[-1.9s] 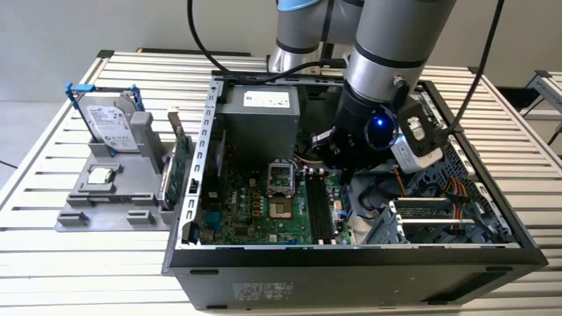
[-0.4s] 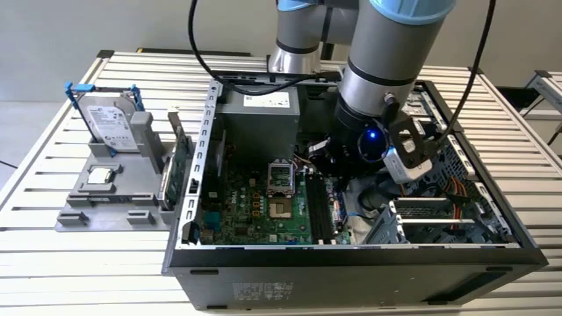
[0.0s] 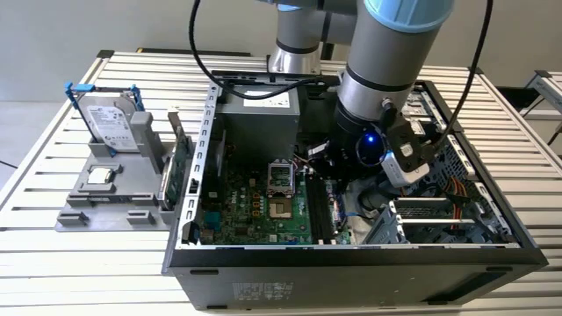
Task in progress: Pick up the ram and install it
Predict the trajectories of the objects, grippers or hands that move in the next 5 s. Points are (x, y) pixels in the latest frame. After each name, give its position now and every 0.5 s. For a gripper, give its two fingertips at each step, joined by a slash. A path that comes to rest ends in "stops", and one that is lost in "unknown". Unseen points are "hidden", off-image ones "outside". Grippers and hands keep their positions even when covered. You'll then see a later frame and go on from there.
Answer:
RAM stick: (339, 197) (337, 198) (336, 200) (335, 201) (334, 202) (334, 203) (334, 204) stops
gripper: (339, 189)/(339, 189) (338, 191)/(338, 191) (336, 192)/(336, 192) (335, 193)/(335, 193) (334, 195)/(334, 195) (334, 195)/(334, 195) (334, 196)/(334, 196) stops

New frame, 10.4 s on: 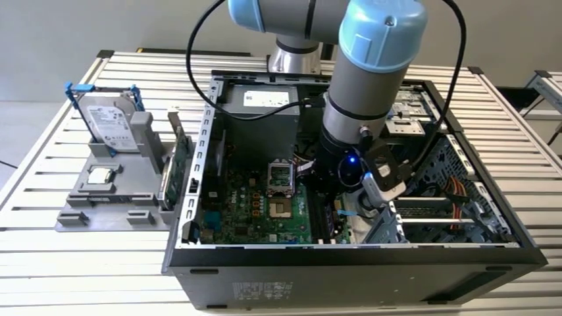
gripper: (337, 199)/(319, 200) (353, 196)/(305, 197) (356, 190)/(307, 191) (359, 183)/(308, 184) (332, 188)/(332, 188) stops

